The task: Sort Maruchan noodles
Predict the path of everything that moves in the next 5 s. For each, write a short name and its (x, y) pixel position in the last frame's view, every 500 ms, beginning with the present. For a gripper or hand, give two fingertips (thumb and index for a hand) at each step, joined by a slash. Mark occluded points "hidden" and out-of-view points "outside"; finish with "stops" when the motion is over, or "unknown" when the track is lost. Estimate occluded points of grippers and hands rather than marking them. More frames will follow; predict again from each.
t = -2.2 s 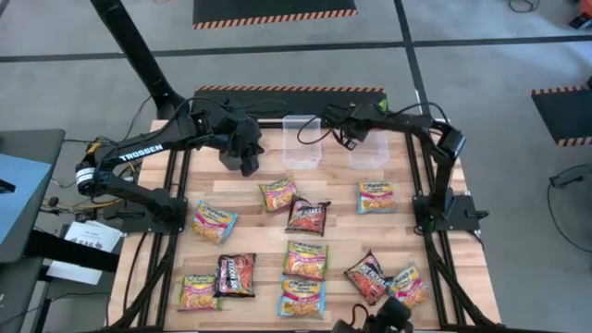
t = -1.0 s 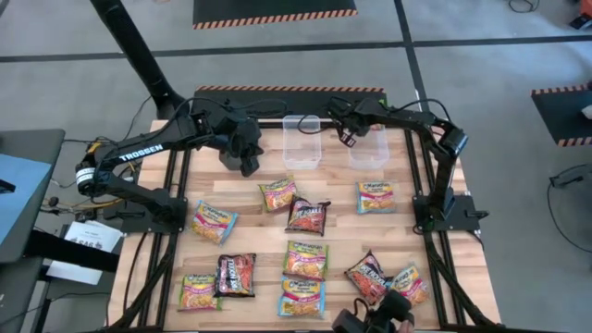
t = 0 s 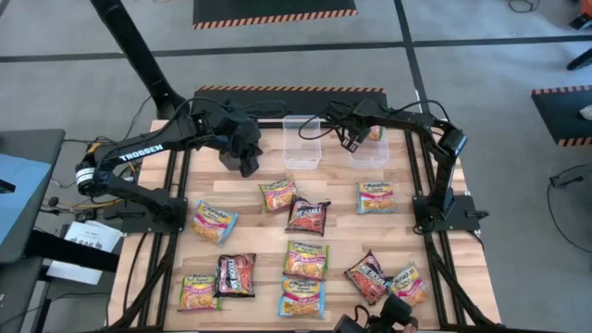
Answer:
robot's left gripper: (262, 152)/(262, 152) (262, 152)/(262, 152) (254, 159)/(254, 159) (249, 159)/(251, 164) (256, 176)/(257, 183) (263, 194)/(262, 202) (283, 206)/(281, 216) (293, 235)/(291, 246) (295, 254)/(293, 265) (299, 268)/(296, 279) (299, 277)/(296, 288)
robot's right gripper: (363, 131)/(368, 122) (364, 133)/(370, 124) (360, 139)/(365, 129) (358, 144)/(363, 135) (368, 149)/(373, 139) stops

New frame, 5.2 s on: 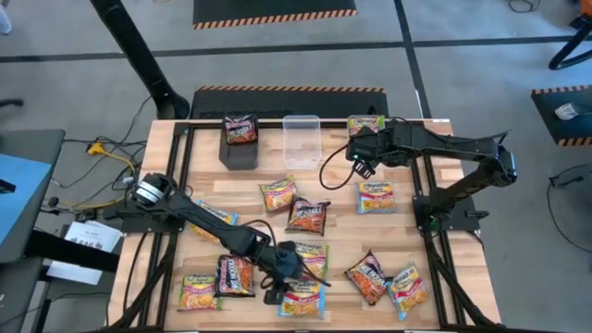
blue Maruchan noodle packet: (302, 298) (303, 301) (303, 302) (302, 301) (294, 289) (285, 275) (281, 267) stops
robot's left gripper: (297, 280)/(294, 291) (296, 283)/(293, 293) (295, 291)/(294, 297) (294, 293)/(294, 293) (289, 289)/(289, 289) (280, 275)/(280, 275) (277, 264)/(277, 264) stops
robot's right gripper: (369, 150)/(377, 140) (368, 151)/(376, 141) (368, 151)/(376, 141) (368, 151)/(376, 141) (367, 151)/(374, 141) (364, 160)/(371, 150) (363, 166)/(370, 156) (363, 166)/(370, 156) (363, 168)/(369, 157) (356, 196)/(358, 185) (355, 200)/(356, 189)

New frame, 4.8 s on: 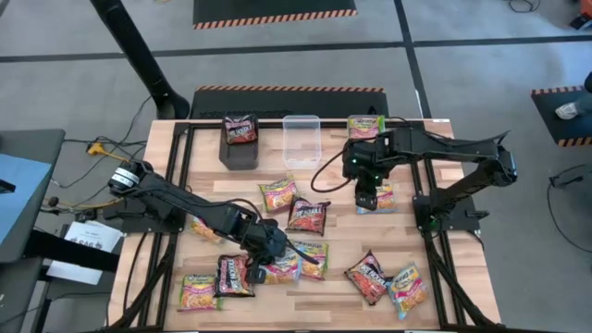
blue Maruchan noodle packet: (279, 265) (280, 264) (281, 263) (282, 262) (284, 262) (290, 260) (297, 255) (305, 249) (313, 242) (316, 239) (317, 236)
robot's left gripper: (275, 263)/(275, 263) (275, 261)/(275, 261) (275, 261)/(275, 261) (275, 261)/(275, 261) (279, 259)/(279, 259) (284, 257)/(284, 257) (296, 250)/(296, 250) (307, 242)/(307, 242) (314, 233)/(314, 233) (316, 228)/(316, 228) (317, 227)/(317, 231)
robot's right gripper: (355, 198)/(357, 188) (355, 210)/(355, 196) (344, 227)/(340, 212) (335, 243)/(331, 227) (325, 253)/(320, 238) (320, 247)/(315, 231) (320, 247)/(316, 231) (319, 244)/(315, 228) (321, 241)/(318, 226) (322, 235)/(322, 233) (322, 233)/(322, 232)

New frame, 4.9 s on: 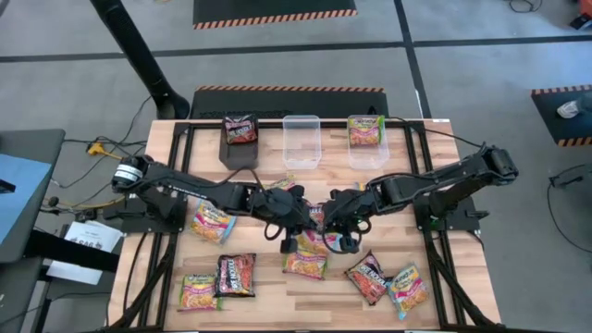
blue Maruchan noodle packet: (317, 237) (315, 233) (311, 191) (311, 133) (314, 84) (313, 56) (303, 90) (302, 111) (300, 116) stops
human hand: outside outside outside outside (380, 327)/(390, 318) (376, 312)/(388, 300) (348, 307)/(352, 290) (336, 317)/(339, 300) (332, 321)/(334, 305) stops
robot's left gripper: (317, 225)/(316, 228) (312, 208)/(311, 215) (276, 195)/(276, 202) (261, 186)/(262, 192) (262, 179)/(263, 186) stops
robot's right gripper: (322, 233)/(322, 232) (323, 229)/(323, 228) (314, 191)/(314, 191) (314, 129)/(314, 128) (322, 84)/(322, 84) (323, 59)/(323, 59) (308, 88)/(309, 87) (305, 113)/(305, 113) (304, 119)/(304, 119) (305, 123)/(305, 122) (305, 117)/(305, 117)

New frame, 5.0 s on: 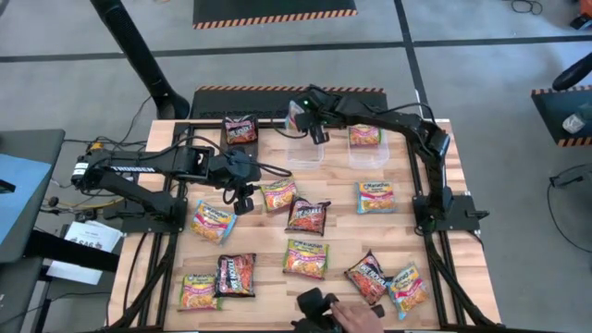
human hand: (331, 321)/(333, 304) (330, 321)/(332, 304) (329, 321)/(330, 303) (329, 321)/(331, 305) (334, 330)/(337, 316) outside outside outside outside outside outside
robot's left gripper: (259, 180)/(260, 186) (259, 180)/(260, 186) (259, 180)/(260, 186) (258, 181)/(259, 187) (253, 182)/(254, 188) (243, 194)/(243, 200) (237, 194)/(238, 200) stops
robot's right gripper: (305, 117)/(305, 117) (308, 119)/(308, 118) (307, 121)/(306, 120) (307, 120)/(305, 114) (312, 122)/(311, 115) (325, 139)/(325, 131) (329, 172)/(330, 164) (327, 217)/(329, 205) (314, 247)/(312, 234) (307, 257)/(304, 246) (306, 268)/(302, 257)

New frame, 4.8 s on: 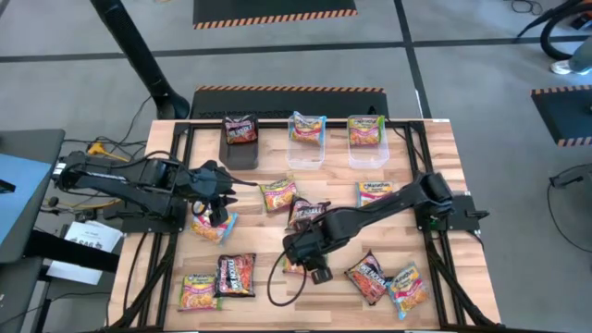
green Maruchan noodle packet: (305, 260) (305, 260) (306, 258) (306, 256) (307, 250) (312, 225) (316, 201) (325, 173) (346, 136) (364, 117) (375, 123)
robot's right gripper: (306, 265)/(302, 254) (305, 272)/(301, 259) (303, 268)/(300, 255) (305, 269)/(302, 256) (304, 264)/(304, 264) (308, 259)/(308, 259) (316, 227)/(316, 227) (330, 178)/(330, 178) (345, 136)/(345, 136) (364, 110)/(364, 110) (370, 120)/(370, 120)

